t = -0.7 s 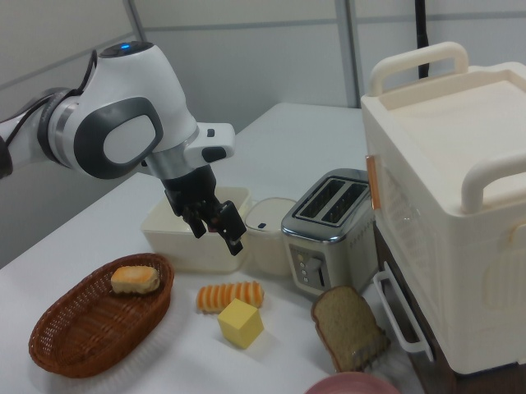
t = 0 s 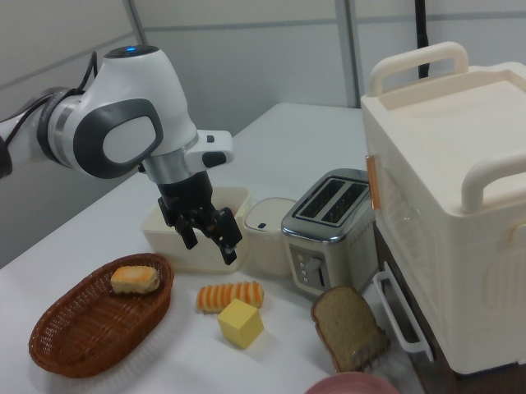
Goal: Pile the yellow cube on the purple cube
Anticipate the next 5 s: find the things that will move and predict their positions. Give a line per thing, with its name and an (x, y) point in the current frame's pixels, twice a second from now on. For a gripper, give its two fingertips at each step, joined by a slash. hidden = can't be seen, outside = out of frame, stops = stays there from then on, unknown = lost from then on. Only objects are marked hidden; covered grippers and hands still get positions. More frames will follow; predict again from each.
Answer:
yellow cube: (241, 323) (241, 323) (241, 323) (241, 323) (241, 323) (241, 323) (241, 323) (243, 322) (245, 320) (256, 325) (285, 344)
gripper: (231, 260)/(196, 246) (223, 267)/(189, 254) (239, 283)/(207, 269) (242, 301)/(210, 290) (249, 308)/(217, 298) (253, 312)/(221, 303) (254, 317)/(222, 308) (255, 322)/(223, 313) (253, 324)/(232, 318) (258, 308)/(239, 301) (265, 299)/(247, 285)

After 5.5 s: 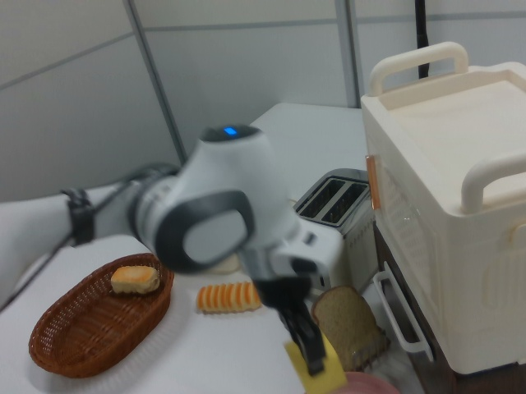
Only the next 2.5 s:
yellow cube: (316, 364) (332, 380) (344, 392) stops
gripper: (315, 366)/(301, 344) outside/(343, 392) outside/(341, 392) outside/(336, 381) (335, 347)/(312, 312) (232, 260)/(204, 246)

